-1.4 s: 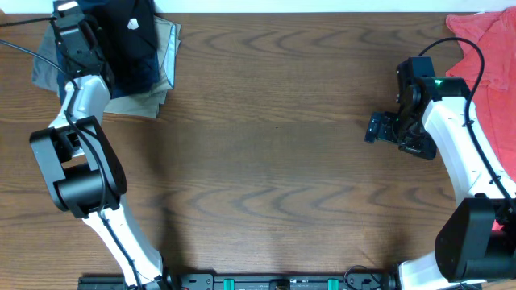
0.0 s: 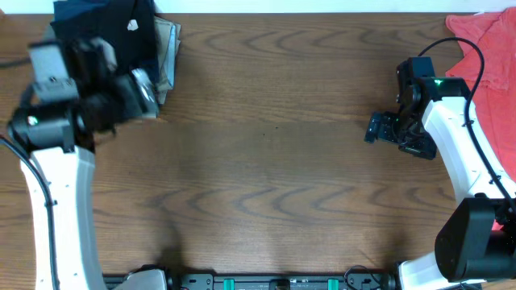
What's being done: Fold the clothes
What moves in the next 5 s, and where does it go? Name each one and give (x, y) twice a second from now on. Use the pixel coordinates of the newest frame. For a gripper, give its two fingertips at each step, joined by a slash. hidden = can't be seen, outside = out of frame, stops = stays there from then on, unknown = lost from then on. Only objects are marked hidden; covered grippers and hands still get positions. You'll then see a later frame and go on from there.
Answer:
robot's left gripper: (117, 105)/(160, 94) (162, 188)/(202, 183) (157, 192)/(198, 186) (160, 173)/(199, 171) (145, 169)/(184, 166) (143, 165)/(182, 161) stops
robot's right gripper: (373, 141)/(413, 153) (373, 141)/(413, 153) (373, 141)/(413, 153) (373, 141)/(413, 153) (373, 141)/(413, 153) (373, 141)/(413, 153) (373, 141)/(413, 153) (373, 141)/(413, 153) (372, 140)/(412, 152) (359, 132)/(405, 140) (364, 137)/(406, 143)

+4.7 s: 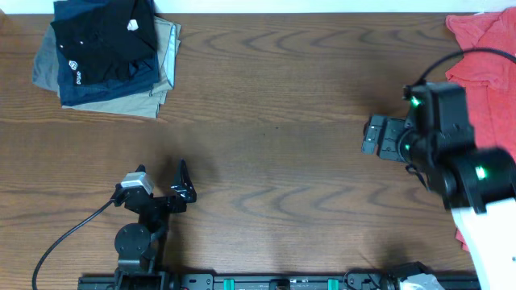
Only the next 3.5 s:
robot's right gripper: (368, 125)/(415, 133) (362, 150)/(401, 152) (372, 159)/(409, 160) (380, 158)/(418, 161) stops

